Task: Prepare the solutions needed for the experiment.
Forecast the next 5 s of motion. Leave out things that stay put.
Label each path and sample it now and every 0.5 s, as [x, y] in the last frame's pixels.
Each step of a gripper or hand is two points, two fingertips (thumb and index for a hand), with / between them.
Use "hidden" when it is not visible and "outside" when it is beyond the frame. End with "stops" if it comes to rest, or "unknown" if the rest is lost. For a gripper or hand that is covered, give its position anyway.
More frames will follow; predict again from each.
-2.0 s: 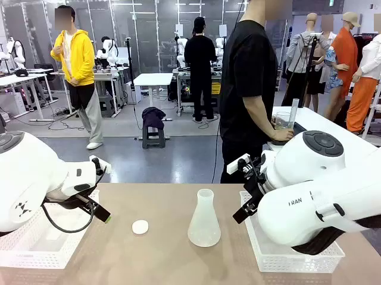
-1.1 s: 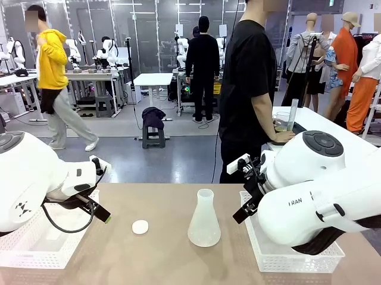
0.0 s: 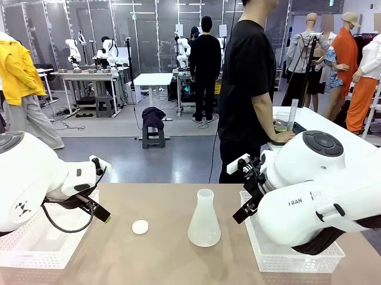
clear graduated cylinder: [292, 118] [292, 118] [292, 118] [292, 118] [292, 118] [288, 112] [261, 114] [207, 125] [178, 129] [165, 135] [162, 141]
clear plastic beaker: [284, 122] [284, 122] [284, 122] hidden hidden [284, 122] [284, 116] [240, 128] [216, 135] [208, 144] [213, 153]
hand on the left: [291, 131]/[296, 134] [291, 131]/[296, 134] outside outside outside [288, 119]/[290, 125] [262, 121]/[261, 126] [210, 133]/[211, 141] [182, 135]/[178, 146] [170, 141]/[164, 153] [168, 148]/[163, 162]
hand on the right: [277, 119]/[280, 124] [277, 119]/[280, 124] outside outside outside [273, 113]/[278, 113] [276, 107]/[281, 111] [240, 115]/[246, 118] [220, 121]/[225, 126] [215, 128]/[220, 135] [221, 137]/[226, 144]
robot's left gripper: [108, 220]/[88, 207] [101, 214]/[80, 203] [99, 202]/[76, 191] [94, 203]/[72, 191] [99, 190]/[76, 189] [88, 154]/[76, 173] [77, 146]/[77, 173] [77, 156]/[78, 184] stops
robot's right gripper: [257, 205]/[237, 220] [270, 203]/[247, 215] [284, 184]/[254, 194] [287, 182]/[257, 194] [284, 179]/[252, 178] [263, 168]/[242, 143] [259, 164]/[250, 132] [256, 169]/[249, 137] [257, 170]/[249, 138] [272, 189]/[250, 179] [290, 177]/[269, 175]

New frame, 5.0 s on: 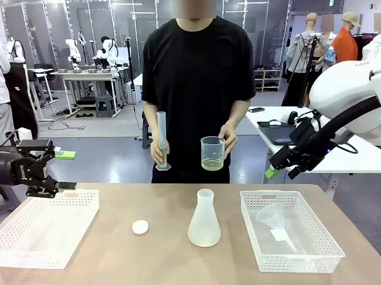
clear plastic funnel: [274, 220] [274, 220] [274, 220] [274, 220] [274, 220] [274, 220] [274, 220] [274, 220] [272, 217] [271, 212] [269, 208]
clear graduated cylinder: [162, 141] [148, 147] [138, 151] [141, 151] [149, 153] [157, 156] [163, 157] stops
clear plastic beaker: [213, 153] [203, 155] [197, 154] [195, 160] [200, 164] [206, 164] [210, 163] stops
hand on the left: [168, 148]/[163, 162] [154, 154]/[149, 167] [145, 158]/[141, 172] [149, 157]/[145, 172] [158, 159]/[153, 173] [165, 161]/[161, 175] [170, 162]/[166, 176] stops
hand on the right: [221, 137]/[226, 144] [210, 137]/[216, 144] [203, 136]/[209, 143] [200, 141]/[207, 149] [207, 144]/[214, 152] [213, 143]/[220, 151] [213, 142]/[223, 149] [212, 142]/[223, 149] stops
robot's right gripper: [290, 177]/[269, 175] [286, 183]/[267, 184] [273, 178]/[273, 195] [271, 179]/[279, 197] [270, 180]/[278, 198] [268, 192]/[277, 207] [269, 201]/[279, 214] [267, 205]/[276, 214] [272, 211]/[276, 213] [274, 210]/[275, 210] [273, 206]/[274, 206]

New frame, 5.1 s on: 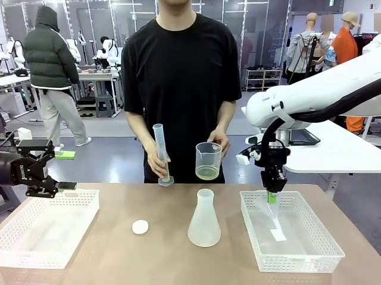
clear plastic funnel: [268, 207] [268, 184] [267, 162] [270, 156] [268, 155] [268, 155] [257, 152] [227, 154] [206, 158] [197, 160] [197, 167]
robot's right gripper: [271, 203]/[272, 203] [271, 185]/[271, 186] [271, 159]/[271, 160] [274, 158]/[274, 159] [273, 157]/[273, 159] [273, 157]/[273, 159] [263, 155]/[264, 156] [232, 158]/[233, 159] [210, 160]/[210, 161] [205, 163]/[205, 165] [203, 170]/[204, 172]

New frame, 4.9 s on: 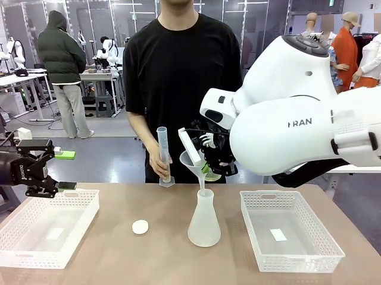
clear plastic funnel: [196, 166] [198, 173] [201, 182] [202, 184] [204, 185] stops
clear plastic beaker: [211, 163] [211, 163] [211, 164] [211, 163] [211, 162] [211, 162] [214, 161] [217, 162] [220, 160] [224, 152] [229, 150]
hand on the left: [172, 162]/[168, 174] [172, 163]/[168, 175] [172, 164]/[168, 176] [171, 164]/[167, 176] [171, 164]/[167, 176] [170, 163]/[167, 175] [170, 162]/[166, 173] [171, 163]/[167, 173] [170, 162]/[167, 173] [162, 154]/[163, 168] [160, 150]/[159, 164]
robot's right gripper: [203, 169]/[204, 170] [204, 176]/[205, 178] [206, 185]/[206, 186] [207, 189]/[207, 190] [204, 184]/[210, 197] [206, 183]/[214, 200] [205, 183]/[213, 200] [205, 183]/[213, 200] [209, 168]/[217, 186] [229, 161]/[235, 179] [262, 159]/[259, 168]

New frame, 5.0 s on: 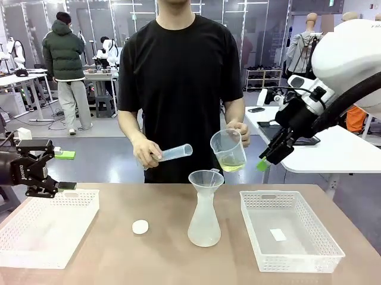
hand on the left: [160, 150]/[159, 164] [161, 150]/[160, 161] [163, 149]/[162, 160] [163, 148]/[163, 159] [164, 147]/[163, 158] [163, 144]/[162, 156] [163, 143]/[162, 155] [165, 142]/[163, 155] [165, 144]/[165, 157] [162, 150]/[167, 165] [164, 154]/[164, 167]
hand on the right: [230, 127]/[238, 133] [229, 131]/[235, 136] [226, 135]/[232, 138] [222, 138]/[229, 139] [219, 139]/[226, 139] [214, 137]/[220, 137] [211, 139]/[216, 137] [209, 139]/[214, 137] [214, 136]/[221, 136] [227, 131]/[236, 136] [227, 134]/[235, 139]
robot's right gripper: [262, 159]/[259, 168] [263, 160]/[259, 168] [269, 165]/[261, 166] [271, 171]/[266, 161] [286, 177]/[281, 164] [281, 177]/[277, 163] [286, 179]/[283, 164] stops

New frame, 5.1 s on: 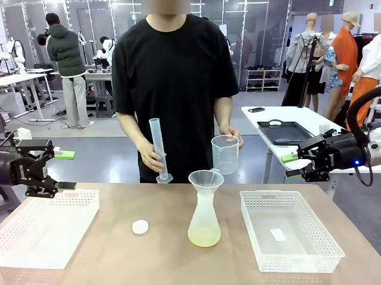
clear graduated cylinder: [160, 151] [160, 154] [188, 148] [242, 161] [258, 189] stops
clear plastic beaker: [226, 154] [227, 151] [255, 156] [288, 182] [287, 205] [292, 208] stops
hand on the left: [164, 154]/[163, 167] [163, 156]/[166, 167] [192, 149]/[195, 159] [247, 160]/[248, 170] [260, 189]/[259, 202] [239, 187]/[239, 198] [159, 169]/[156, 175] [140, 181]/[136, 188] [139, 183]/[135, 191] [143, 184]/[139, 192] [143, 183]/[140, 192]
hand on the right: [226, 135]/[235, 140] [223, 132]/[232, 135] [243, 140]/[254, 141] [280, 168]/[291, 172] [284, 183]/[296, 190] [286, 185]/[297, 191] outside [221, 173]/[226, 181] [220, 167]/[224, 176] [225, 176]/[228, 183] [230, 179]/[234, 185]
robot's right gripper: [286, 175]/[282, 160] [283, 160]/[275, 151] [276, 158]/[263, 157] [276, 159]/[264, 157] [266, 169]/[253, 169] [253, 179]/[236, 180] [248, 178]/[231, 179] [249, 179]/[232, 179] [241, 167]/[224, 167] [236, 173]/[218, 173] [228, 176]/[210, 175]

